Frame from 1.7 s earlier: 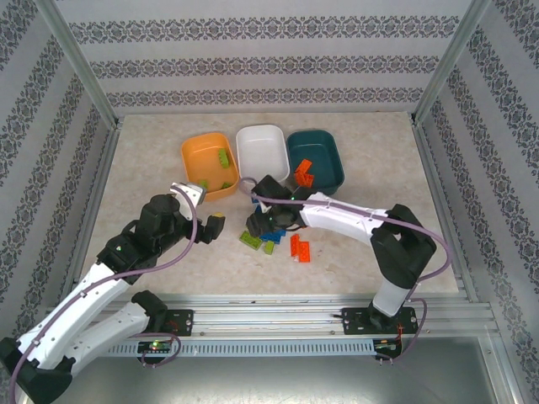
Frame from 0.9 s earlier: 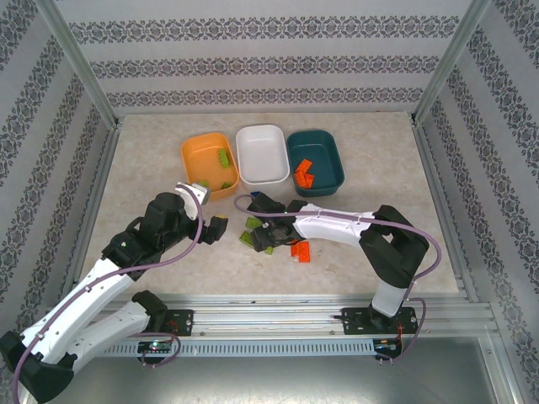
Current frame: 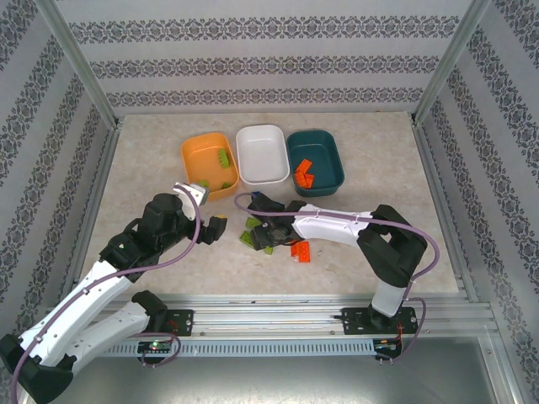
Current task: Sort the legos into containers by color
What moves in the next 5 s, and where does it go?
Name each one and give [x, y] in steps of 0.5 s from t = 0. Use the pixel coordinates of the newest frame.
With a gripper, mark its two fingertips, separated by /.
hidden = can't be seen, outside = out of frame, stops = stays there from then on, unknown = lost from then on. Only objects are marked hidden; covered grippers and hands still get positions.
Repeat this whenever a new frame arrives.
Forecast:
small green lego brick: [269, 247] hidden hidden hidden [268, 260] hidden hidden hidden hidden hidden [214, 184]
robot's left gripper: [192, 201]/[222, 216] [192, 201]/[222, 216] [191, 200]/[221, 216] [191, 200]/[221, 215] [190, 200]/[220, 215] [190, 200]/[220, 215] [190, 200]/[220, 215] [178, 197]/[211, 210] [167, 194]/[202, 205] [172, 195]/[206, 206] [187, 199]/[218, 213]
robot's right gripper: [259, 242]/[275, 237] [261, 245]/[279, 242] [263, 245]/[279, 243] [265, 253]/[283, 250] [262, 253]/[274, 252] [261, 257]/[278, 255] [262, 260]/[272, 258] [258, 219]/[268, 219] [208, 169]/[218, 169] [201, 172]/[217, 172] [252, 186]/[271, 185]

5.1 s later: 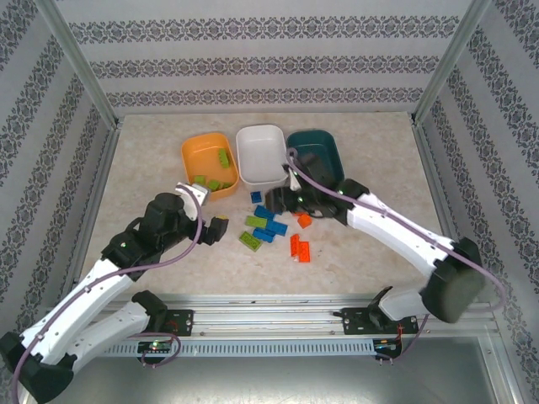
robot's left gripper: [194, 202]/[223, 217] [210, 210]/[235, 227] stops
robot's right gripper: [268, 201]/[287, 200] [292, 253]/[313, 250] [291, 252]/[305, 250] [289, 252]/[297, 250] [286, 250]/[299, 249] [277, 249]/[292, 247] [282, 247]/[290, 246] [298, 199]/[306, 200] [299, 180]/[306, 181] [306, 169]/[319, 170] [294, 212]/[314, 210]

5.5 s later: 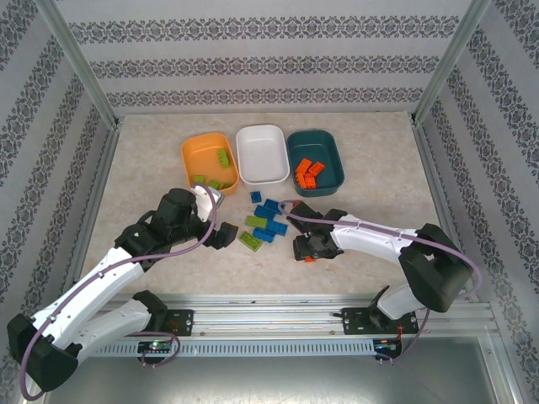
long red lego brick: [309, 251] [310, 251] [309, 216] [309, 182] hidden [313, 156] stops
robot's left gripper: [208, 209]/[234, 226] [208, 209]/[234, 226] [208, 209]/[234, 226] [206, 208]/[232, 225] [206, 208]/[233, 225] [207, 208]/[233, 225] [193, 201]/[222, 216] stops
robot's right gripper: [302, 253]/[320, 251] [304, 253]/[315, 252] [305, 246]/[313, 246] [309, 193]/[316, 194] [309, 160]/[317, 160] [297, 160]/[313, 160] [255, 215]/[273, 210] [247, 204]/[265, 200] [251, 196]/[267, 193] [253, 198]/[262, 196] [242, 191]/[251, 189]

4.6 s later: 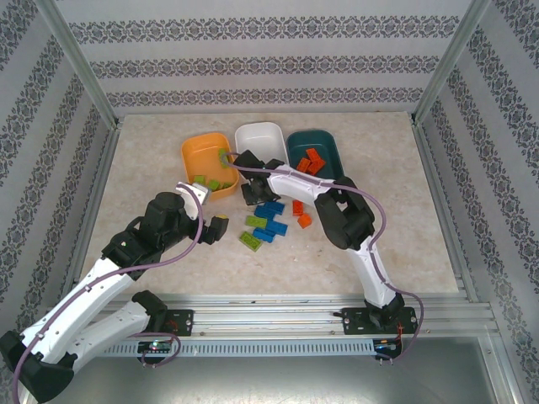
long blue lego brick: [264, 235] [264, 235] [264, 235] [264, 235] hidden hidden [261, 230] [265, 212] [263, 174] hidden hidden
robot's left gripper: [194, 201]/[223, 217] [195, 201]/[224, 217] [196, 202]/[225, 218] [191, 200]/[221, 215] [181, 196]/[213, 210] [182, 197]/[214, 211] [182, 197]/[214, 211] [182, 197]/[214, 211] [188, 199]/[219, 214] [190, 201]/[220, 215] [194, 202]/[223, 217]
robot's right gripper: [252, 199]/[261, 197] [242, 185]/[251, 183] [251, 158]/[265, 157] [260, 186]/[277, 182] [262, 241]/[277, 233] [259, 243]/[273, 236] [262, 240]/[269, 236] [266, 224]/[274, 222] [262, 184]/[269, 184] [259, 162]/[266, 161] [262, 163]/[277, 163]

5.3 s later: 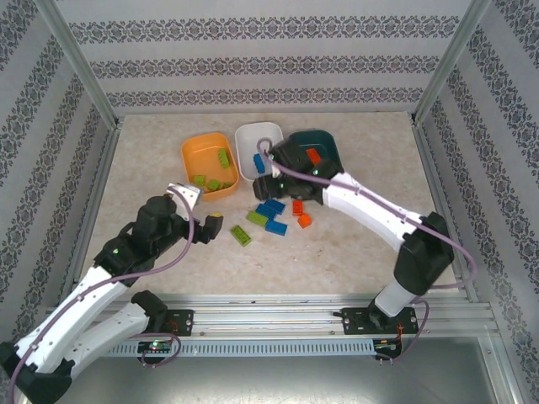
long green lego brick: [241, 236] [241, 236] hidden hidden hidden hidden hidden [238, 191] [205, 181] stops
robot's left gripper: [187, 199]/[218, 214] [181, 196]/[213, 209] [179, 195]/[211, 209] [180, 195]/[212, 209] [180, 196]/[212, 209] [181, 196]/[213, 210] [181, 196]/[213, 210] [171, 194]/[205, 206] [168, 194]/[202, 205] [181, 196]/[213, 210] [213, 210]/[238, 227]
robot's right gripper: [260, 189]/[277, 185] [242, 252]/[259, 243] [231, 246]/[247, 238] [236, 242]/[243, 238] [234, 241]/[249, 233] [237, 243]/[250, 236] [241, 232]/[249, 228] [232, 184]/[240, 182] [211, 178]/[224, 176] [244, 197]/[261, 193] [280, 238]/[300, 232]

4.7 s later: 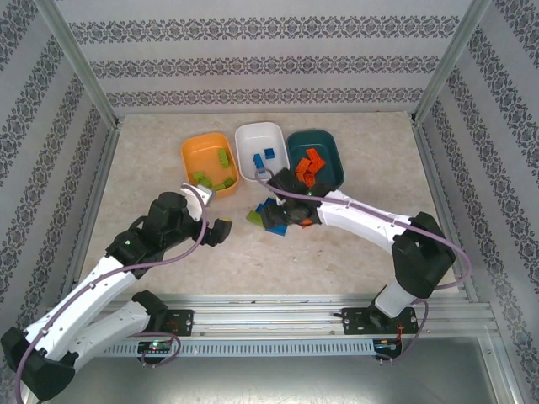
long blue lego brick: [276, 227] hidden hidden hidden hidden [275, 162] hidden hidden [260, 161] stops
robot's left gripper: [199, 204]/[227, 220] [212, 210]/[237, 227] [212, 209]/[237, 227] [212, 209]/[237, 226] [209, 208]/[235, 225] [201, 206]/[229, 222] [202, 207]/[229, 222] [200, 205]/[228, 220] stops
robot's right gripper: [268, 219]/[287, 214] [277, 237]/[297, 229] [269, 232]/[288, 224] [273, 231]/[284, 227] [271, 233]/[281, 229] [272, 173]/[283, 172] [255, 163]/[269, 163] [262, 189]/[278, 185] [253, 226]/[269, 219] [249, 224]/[265, 217] [247, 221]/[263, 214]

